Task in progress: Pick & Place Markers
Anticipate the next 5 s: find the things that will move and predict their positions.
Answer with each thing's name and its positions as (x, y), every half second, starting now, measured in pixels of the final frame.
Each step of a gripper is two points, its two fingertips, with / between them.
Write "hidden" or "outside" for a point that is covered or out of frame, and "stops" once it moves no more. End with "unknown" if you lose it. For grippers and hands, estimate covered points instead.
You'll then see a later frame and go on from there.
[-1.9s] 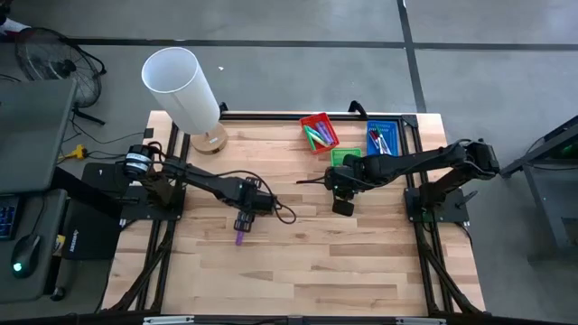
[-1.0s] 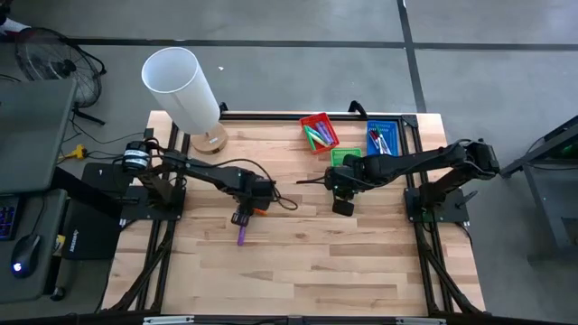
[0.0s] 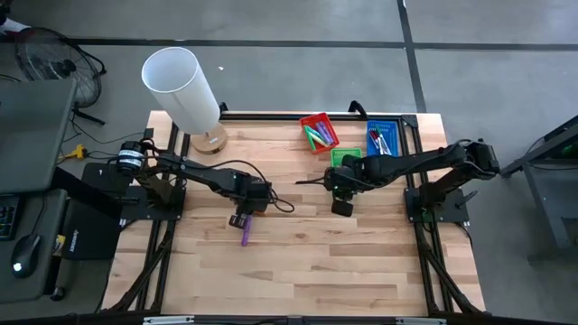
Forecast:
orange marker: (256, 210) (259, 211) (261, 211) (282, 205) (299, 200) (301, 200) (303, 200) (308, 199) stops
robot's left gripper: (247, 211)/(247, 212) (249, 212)/(249, 213) (260, 208)/(259, 210) (280, 206)/(280, 207) (296, 200)/(296, 202) (299, 200)/(298, 201) (302, 199)/(302, 200) (306, 197)/(306, 199) (310, 198)/(310, 200) (311, 199)/(311, 201) (312, 193)/(310, 202)
robot's right gripper: (335, 191)/(336, 188) (332, 191)/(333, 188) (316, 201)/(317, 198) (312, 205)/(313, 202) (314, 205)/(314, 202) (314, 200)/(314, 197) (311, 204)/(313, 193) (309, 208)/(309, 196) (309, 204)/(309, 197) stops

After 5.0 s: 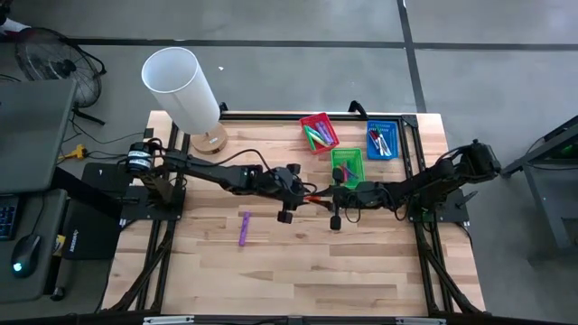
orange marker: (312, 198) (318, 185) (338, 167) (347, 165) hidden hidden hidden hidden hidden (350, 166) (350, 166)
robot's left gripper: (312, 193)/(310, 202) (297, 181)/(297, 190) (293, 182)/(292, 192) (293, 182)/(293, 192) (292, 183)/(292, 192) (291, 183)/(291, 192) (256, 193)/(260, 201) (239, 213)/(246, 219) (241, 223)/(248, 228) (239, 229)/(246, 234) (241, 234)/(245, 237)
robot's right gripper: (308, 200)/(309, 197) (310, 187)/(310, 184) (331, 163)/(333, 161) (342, 157)/(344, 156) (341, 158)/(343, 156) (339, 160)/(344, 156) (336, 159)/(342, 155) (335, 161)/(340, 156) (333, 165)/(337, 160) (331, 170)/(336, 165) (330, 173)/(335, 167)

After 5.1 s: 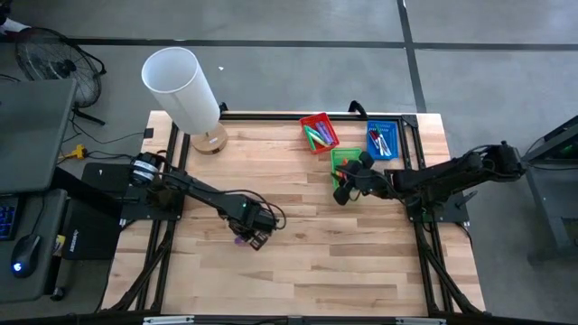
purple marker: (247, 229) (247, 228) hidden (295, 192) (298, 192) (302, 192) stops
robot's left gripper: (242, 235)/(244, 237) (249, 225)/(251, 228) (272, 202)/(274, 205) (288, 194)/(289, 197) (299, 192)/(299, 196) (300, 193)/(301, 196) (300, 193)/(301, 196) (300, 193)/(301, 197) (300, 194)/(301, 198) stops
robot's right gripper: (330, 173)/(334, 168) (324, 182)/(327, 175) (322, 187)/(325, 180) (322, 187)/(324, 180) (321, 198)/(322, 189) (321, 203)/(321, 190) (314, 202)/(314, 189) (310, 203)/(309, 192) (305, 201)/(305, 194) stops

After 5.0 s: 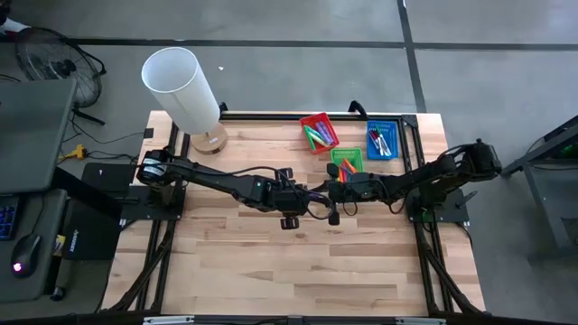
purple marker: (305, 194) (307, 190) (308, 186) (311, 183) (315, 177) (323, 153) (331, 129) (326, 130) (321, 131) (317, 133) (315, 135)
robot's left gripper: (299, 190)/(301, 201) (287, 185)/(289, 197) (270, 182)/(272, 193) (261, 184)/(263, 195) (251, 187)/(254, 197) (260, 200)/(263, 212) (264, 201)/(265, 212) (260, 203)/(260, 214) (256, 202)/(255, 212) (256, 202)/(255, 213) (250, 194)/(249, 206)
robot's right gripper: (305, 198)/(305, 194) (306, 191)/(307, 188) (308, 188)/(309, 185) (309, 185)/(310, 181) (311, 182)/(312, 179) (321, 152)/(323, 149) (326, 128)/(328, 126) (314, 127)/(317, 125) (312, 130)/(319, 124) (318, 132)/(325, 124) (338, 163)/(343, 154)

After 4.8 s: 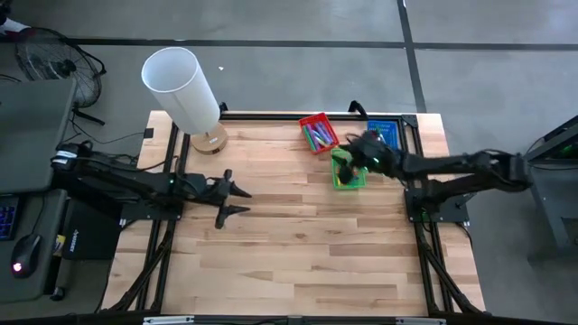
robot's left gripper: (253, 198)/(251, 209) (248, 190)/(247, 202) (235, 184)/(234, 196) (229, 181)/(228, 193) (229, 191)/(227, 203) stops
robot's right gripper: (329, 153)/(335, 144) (350, 170)/(353, 160) (354, 173)/(357, 163) (353, 177)/(356, 166) (353, 188)/(353, 177) stops

